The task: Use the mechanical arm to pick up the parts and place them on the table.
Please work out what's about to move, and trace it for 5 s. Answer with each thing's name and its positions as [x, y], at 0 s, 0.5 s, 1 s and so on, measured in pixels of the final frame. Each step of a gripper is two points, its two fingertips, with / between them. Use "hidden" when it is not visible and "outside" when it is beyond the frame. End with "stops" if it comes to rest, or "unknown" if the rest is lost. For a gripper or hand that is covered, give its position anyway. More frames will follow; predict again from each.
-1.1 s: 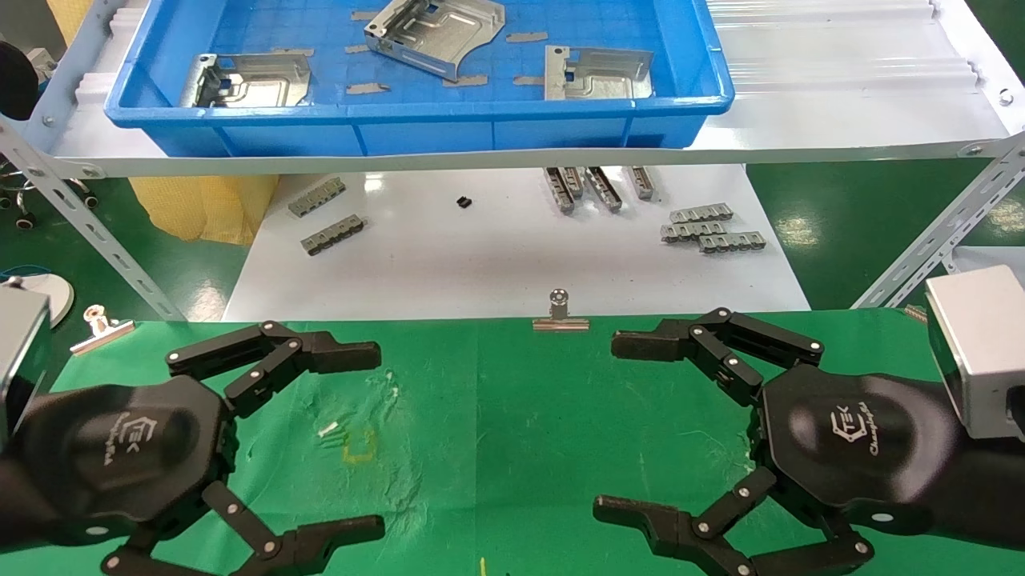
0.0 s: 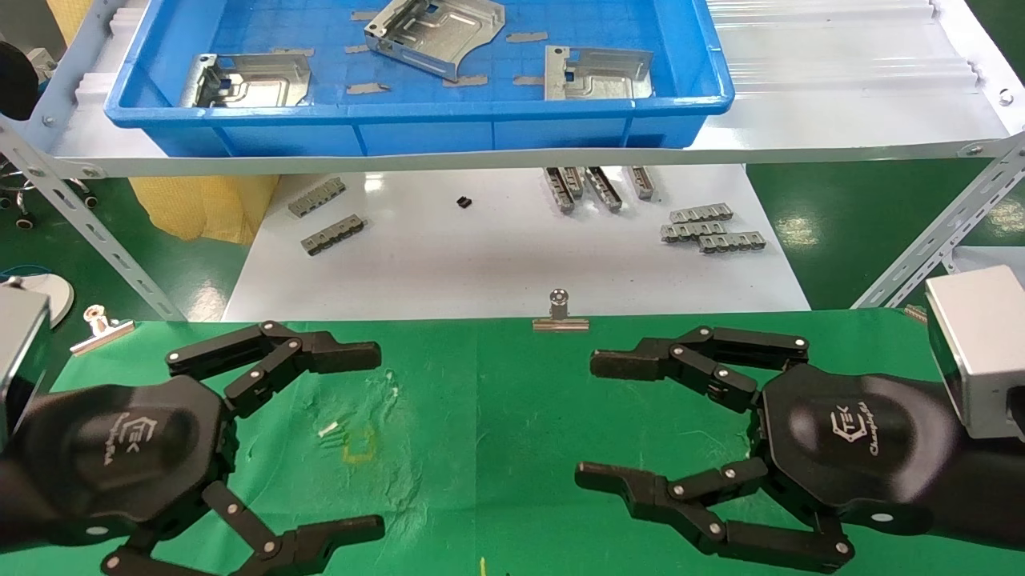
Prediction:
stamped metal plate: [436, 30] [436, 30] [435, 30] [435, 30] [434, 30] [436, 30] [436, 30] [442, 19] [453, 0] [472, 6] [380, 253]
robot's left gripper: [385, 495]/[379, 357] [385, 495]/[379, 357] [388, 471]/[380, 336] [421, 151]/[382, 73] [423, 10]/outside [431, 10]/outside [420, 15]/outside [409, 12]/outside outside outside [382, 191]/[381, 177]
robot's right gripper: [647, 463]/[649, 371] [636, 433]/[637, 393] [634, 417]/[634, 408] [634, 416]/[634, 409] [634, 416]/[634, 409] [634, 421]/[635, 404] [638, 442]/[640, 387] [652, 472]/[654, 366] [661, 485]/[661, 359] stops

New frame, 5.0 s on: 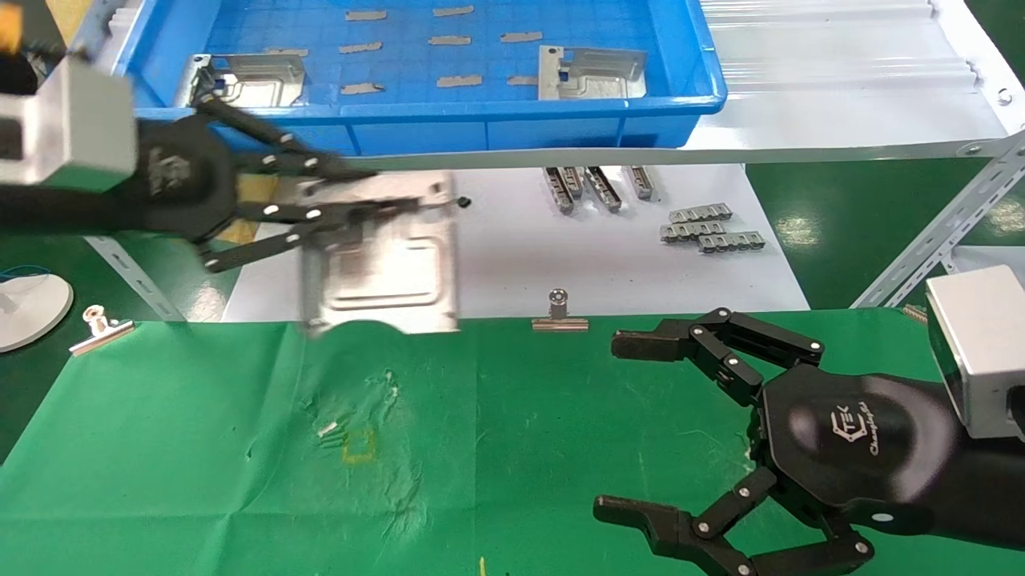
stamped metal plate: [380, 253] [338, 393] [349, 442] [359, 435] stops
robot's left gripper: [382, 191]/[381, 177] [350, 346]/[352, 334] [358, 388]/[360, 377] [360, 388]/[362, 367] [358, 398]/[361, 349] [376, 396]/[372, 324] [390, 390]/[377, 308] [392, 403]/[376, 308] [387, 468]/[378, 342] [384, 513]/[380, 366] [384, 502]/[379, 361]

